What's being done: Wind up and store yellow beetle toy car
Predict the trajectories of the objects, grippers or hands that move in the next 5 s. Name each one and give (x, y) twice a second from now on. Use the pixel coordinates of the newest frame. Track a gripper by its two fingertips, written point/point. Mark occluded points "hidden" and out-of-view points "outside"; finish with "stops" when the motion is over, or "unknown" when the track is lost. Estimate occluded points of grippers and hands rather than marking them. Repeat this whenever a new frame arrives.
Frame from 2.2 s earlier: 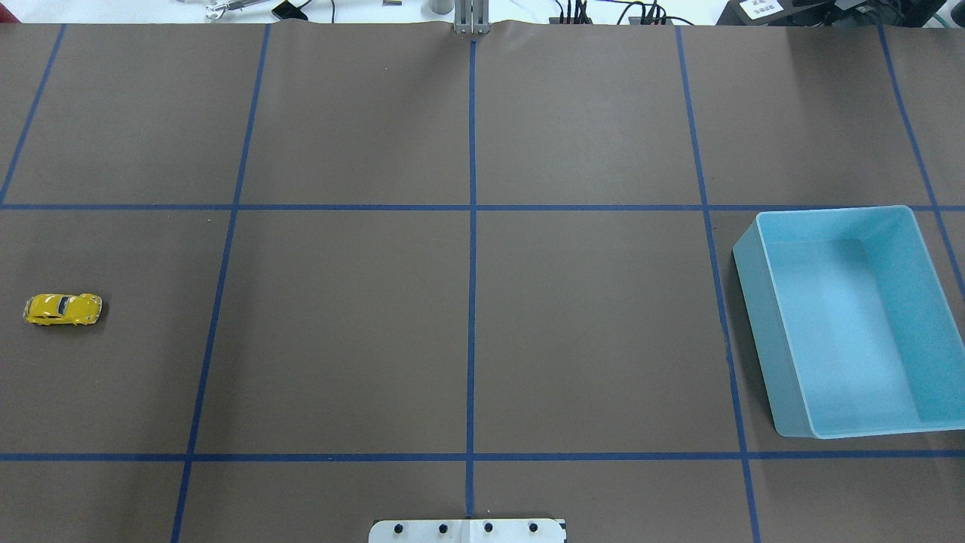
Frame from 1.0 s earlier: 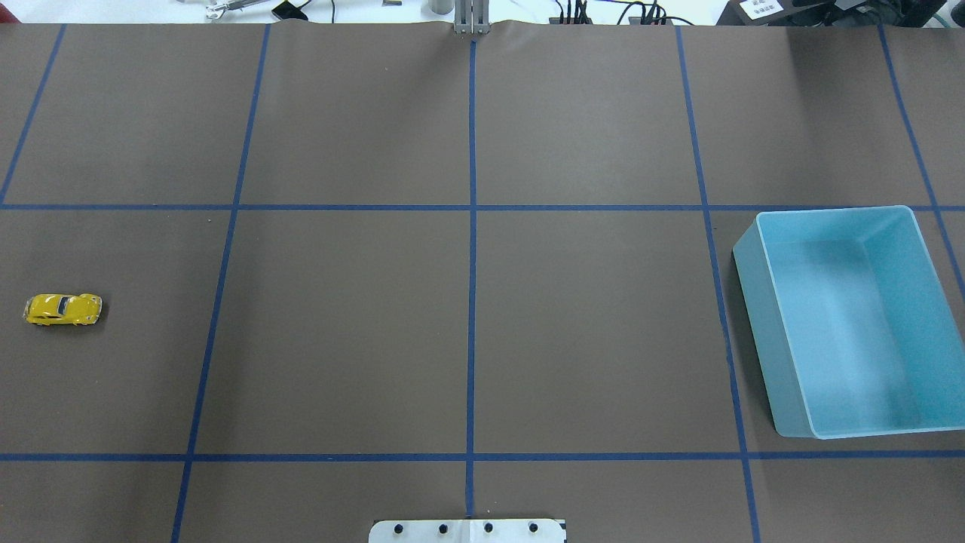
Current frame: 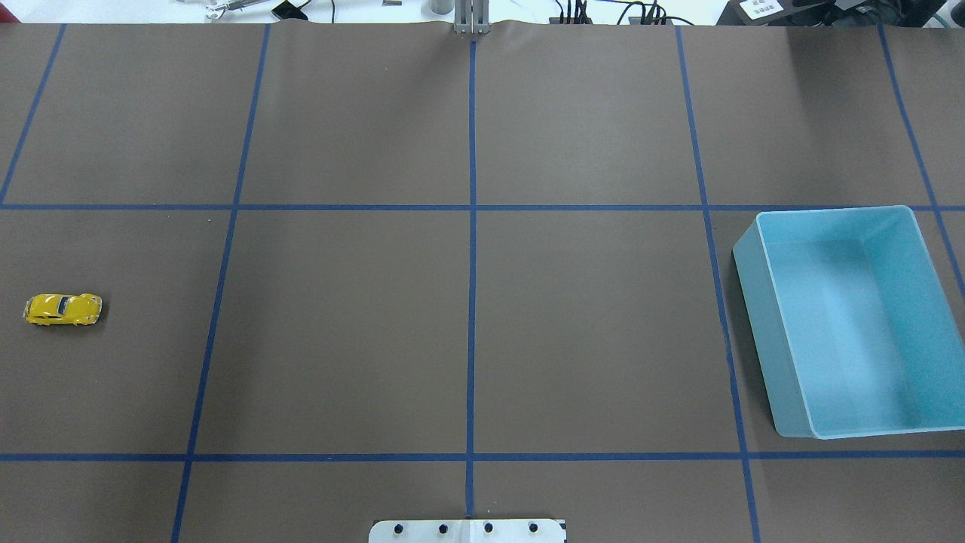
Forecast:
robot's left gripper: outside outside outside outside outside (21, 225)/(6, 288) (63, 258)/(42, 317) (56, 269)/(36, 327) (51, 274)/(34, 330) (65, 263)/(50, 317) (70, 263)/(55, 316)

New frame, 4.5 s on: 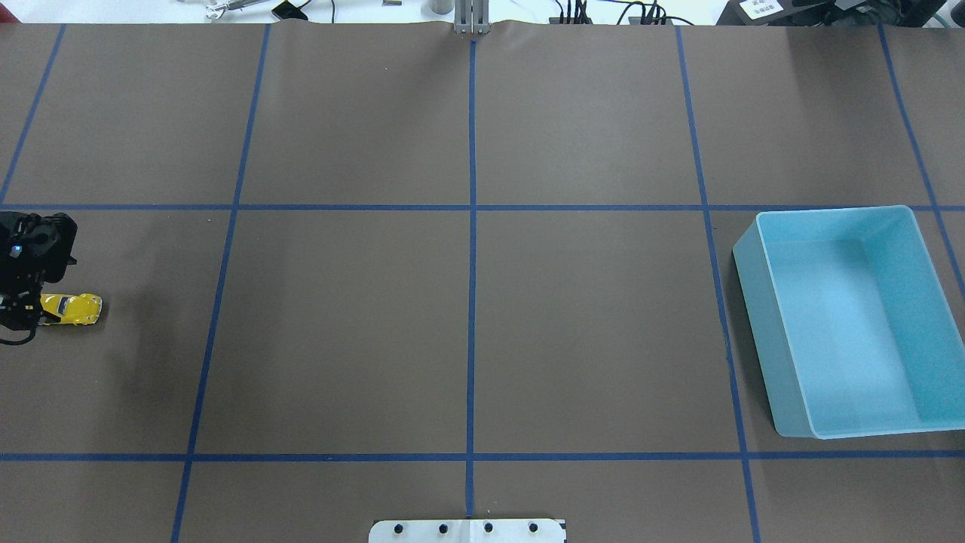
robot's left gripper: (65, 263)/(50, 317) (70, 263)/(55, 316) (77, 272)/(61, 324) (80, 279)/(63, 330) (78, 280)/(61, 331) (78, 285)/(64, 328) (78, 294)/(69, 322) (85, 295)/(74, 324) (90, 295)/(79, 324) (96, 299)/(84, 328) (94, 305)/(83, 334)

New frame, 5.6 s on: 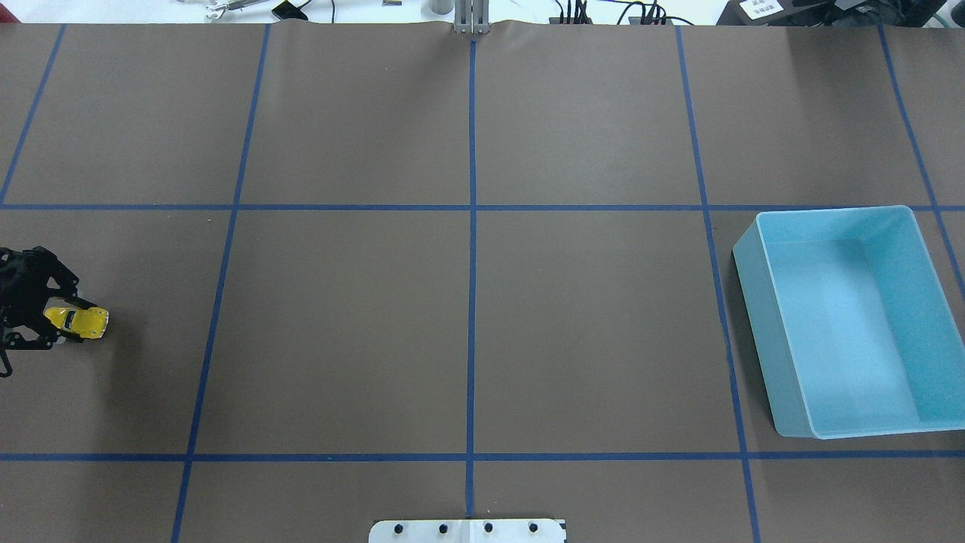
yellow beetle toy car: (74, 321) (70, 323) (65, 324) (54, 324) (42, 323) (31, 322) (20, 321) (12, 321) (5, 321) (1, 321) (26, 328)
robot's left gripper: (88, 308)/(76, 337) (83, 308)/(72, 337) (80, 312)/(69, 341) (70, 310)/(58, 339) (57, 310)/(43, 338) (46, 310)/(32, 338) (34, 309)/(20, 338) (26, 309)/(11, 338) (16, 309)/(1, 337) (9, 309)/outside outside

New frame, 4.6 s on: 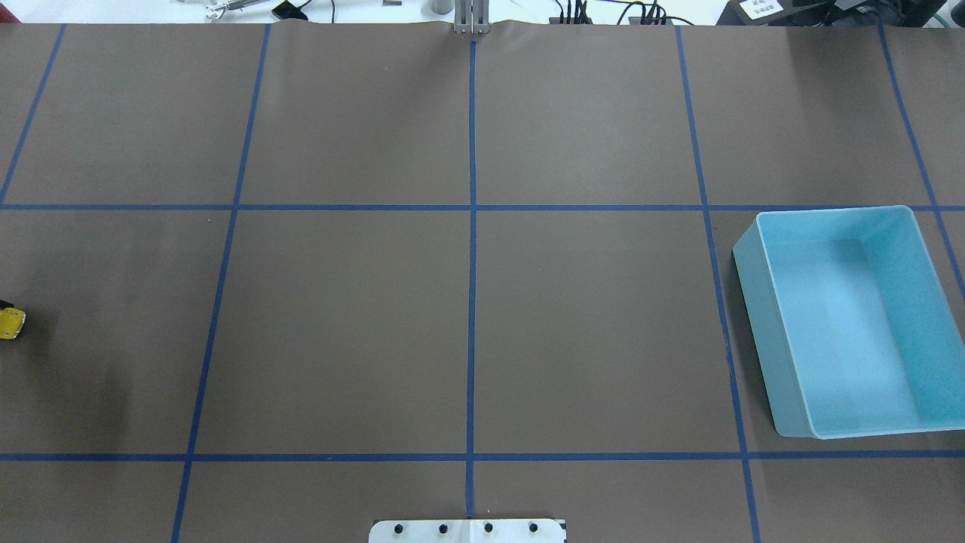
yellow beetle toy car: (0, 321) (65, 335) (265, 366) (434, 388) (537, 400) (556, 403) stops
robot's left gripper: (5, 308)/outside outside outside outside outside outside outside outside outside outside outside
robot's right gripper: outside outside outside outside outside outside outside (921, 185)/outside (833, 192)/(883, 163) (724, 222)/(764, 181) (657, 312)/(679, 257)

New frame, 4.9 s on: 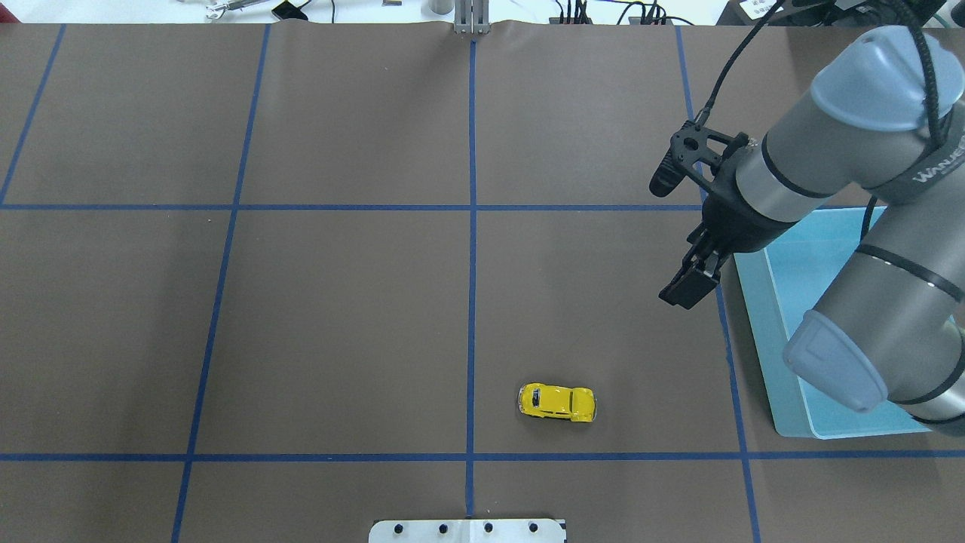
yellow beetle toy car: (556, 403) (556, 403) (556, 403) (556, 403) (556, 403) (557, 402) (577, 362) (678, 302) (782, 303) (858, 309) (859, 314)
robot's right gripper: (667, 294)/(692, 242) (602, 381)/(618, 320) (566, 434)/(577, 372) (551, 435)/(561, 375) (553, 435)/(562, 376) (553, 420)/(558, 385) (574, 375)/(580, 346) (672, 315)/(674, 285) (823, 303)/(816, 273) (869, 321)/(860, 292) (872, 326)/(863, 299)

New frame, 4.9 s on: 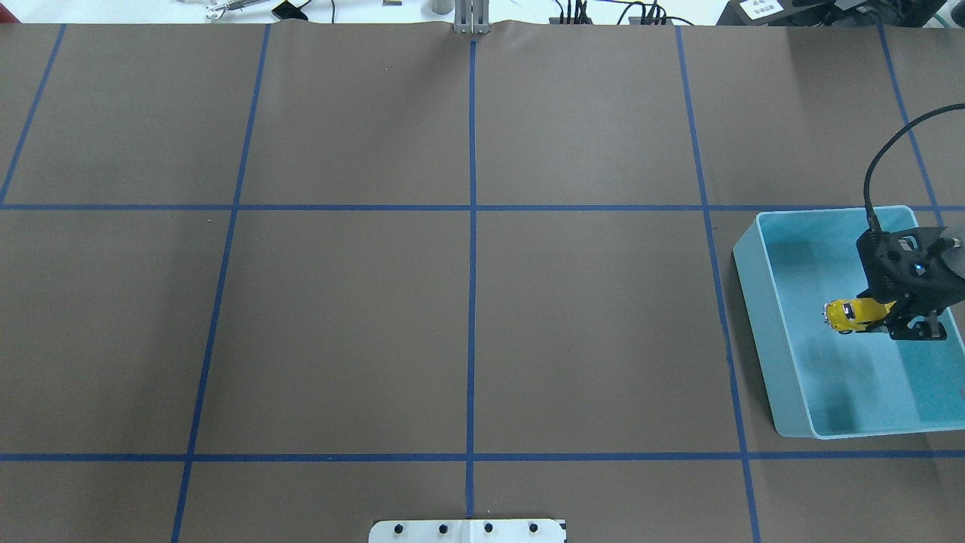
yellow beetle toy car: (861, 314) (852, 317) (841, 320) (840, 318) (846, 315) stops
robot's right gripper: (872, 325)/(863, 297) (860, 328)/(851, 302) (852, 332)/(843, 305) (860, 343)/(842, 292) (898, 312)/(891, 255) outside outside outside outside outside outside

